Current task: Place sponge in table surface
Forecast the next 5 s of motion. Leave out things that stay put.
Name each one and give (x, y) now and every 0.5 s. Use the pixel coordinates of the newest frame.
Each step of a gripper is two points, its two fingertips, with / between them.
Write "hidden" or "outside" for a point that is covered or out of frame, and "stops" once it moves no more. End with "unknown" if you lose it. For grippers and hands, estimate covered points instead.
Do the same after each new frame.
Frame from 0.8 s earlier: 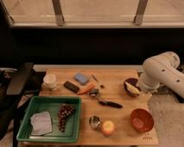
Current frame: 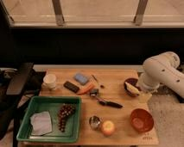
robot's right gripper: (142, 103)/(138, 86) (142, 103)/(138, 86) (142, 103)/(138, 86) (137, 100)/(134, 83) (117, 92)/(116, 77) (103, 87)/(106, 74) (103, 87)/(106, 74) (92, 87)/(96, 75) (83, 85)/(88, 73) (79, 83)/(84, 72) (80, 84)/(85, 73)

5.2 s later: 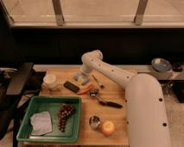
blue sponge: (81, 79) (81, 79) (81, 79) (83, 79) (85, 79) (84, 75) (83, 75) (83, 76) (82, 76) (81, 78) (81, 79)
robot's right gripper: (79, 84)/(84, 74) (79, 84)/(85, 74) (81, 84)/(87, 75) (83, 82)/(85, 78) (86, 82)/(88, 79) (87, 79)/(89, 76) (85, 72)/(87, 69) (85, 73)/(86, 70) (85, 78)/(86, 75) (83, 84)/(87, 77) (82, 87)/(88, 77)

